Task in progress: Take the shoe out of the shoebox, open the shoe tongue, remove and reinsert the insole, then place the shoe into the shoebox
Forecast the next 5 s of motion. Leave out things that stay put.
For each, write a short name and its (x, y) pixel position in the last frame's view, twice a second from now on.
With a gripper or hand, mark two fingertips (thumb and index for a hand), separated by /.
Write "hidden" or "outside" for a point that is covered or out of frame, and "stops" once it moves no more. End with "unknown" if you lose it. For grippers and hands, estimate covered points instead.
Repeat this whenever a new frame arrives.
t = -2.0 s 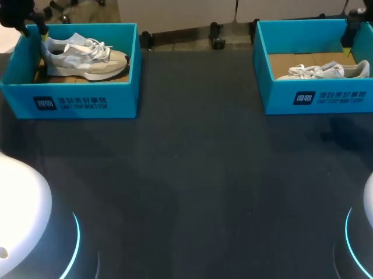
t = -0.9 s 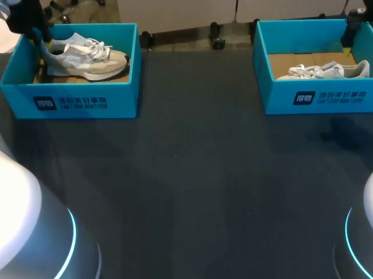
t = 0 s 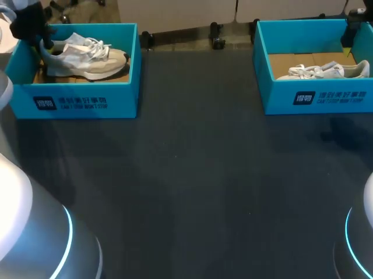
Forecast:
white and beige sneaker: (83, 59) (76, 62) (70, 45) (59, 31) (52, 20) (52, 19) (58, 15) (61, 9) (66, 14) (81, 30) (98, 45)
robot's left gripper: (49, 54)/(40, 52) (44, 54)/(41, 53) (37, 41)/(34, 41) (25, 26)/(22, 26) (17, 16)/(14, 16) (16, 16)/(13, 16) (15, 12)/(11, 12) (12, 4)/(8, 3) (16, 9)/(12, 8) (30, 23)/(25, 23) (43, 36)/(39, 35)

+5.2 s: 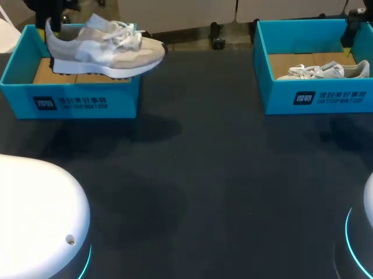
white and beige sneaker: (104, 51) (125, 63) (150, 76) (176, 90) (193, 107) (199, 126) (201, 141) (203, 154) (206, 165) stops
robot's left gripper: (51, 40)/(46, 39) (71, 54)/(66, 53) (94, 68)/(89, 68) (121, 81)/(116, 80) (137, 95)/(132, 94) (146, 115)/(141, 115) (146, 133)/(142, 133) (149, 144)/(145, 144) (155, 160)/(151, 160) (156, 163)/(152, 162) (171, 163)/(145, 161)

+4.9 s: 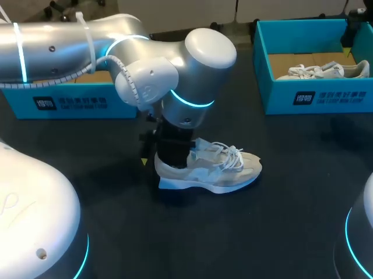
robot's left gripper: (167, 165)/(146, 162) (175, 152)/(143, 152) (165, 131)/(134, 139) (142, 115)/(115, 131) (133, 113)/(107, 132) (127, 112)/(104, 133) (108, 110)/(90, 133) (99, 122)/(85, 146) (92, 133)/(84, 157) (88, 141)/(82, 166) (91, 147)/(86, 172)

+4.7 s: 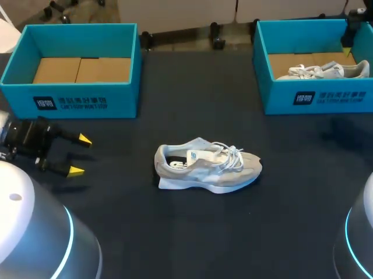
robot's left gripper: (90, 146)/(84, 171) (92, 149)/(87, 175) (92, 150)/(87, 175) (93, 149)/(89, 174) (109, 145)/(106, 169) (125, 144)/(124, 168) (140, 148)/(140, 172) (153, 149)/(154, 174) (157, 152)/(158, 175) (163, 155)/(163, 178) (168, 155)/(168, 178)

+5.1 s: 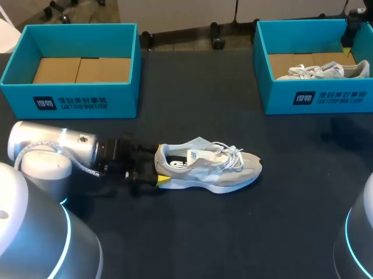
bystander's hand: outside outside outside outside outside outside outside (111, 12)/(110, 18) (112, 8)/(111, 14) (114, 3)/(112, 10) (101, 5)/(100, 12)
robot's right gripper: (347, 57)/outside (347, 57)/outside (347, 57)/outside (347, 57)/outside (347, 57)/outside (347, 57)/outside (347, 57)/outside (331, 50)/(367, 49) (299, 61)/(337, 61) (264, 87)/(302, 87) (248, 109)/(284, 111)

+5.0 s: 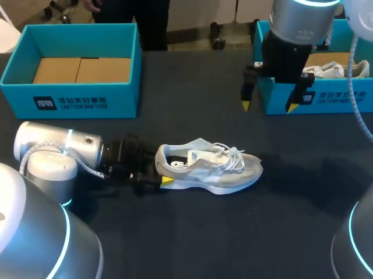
bystander's hand: (101, 5)/(100, 12) (110, 13)/(108, 19) (157, 17)/(153, 24) outside outside outside outside outside outside outside outside
robot's right gripper: (248, 109)/(284, 111) (247, 107)/(283, 110) (222, 113)/(258, 122) (194, 133)/(228, 143) (180, 140)/(213, 149) (184, 139)/(217, 146) (187, 145)/(220, 147) (184, 147)/(217, 148) (180, 155)/(212, 154) (181, 160)/(212, 157) (185, 164)/(214, 158)

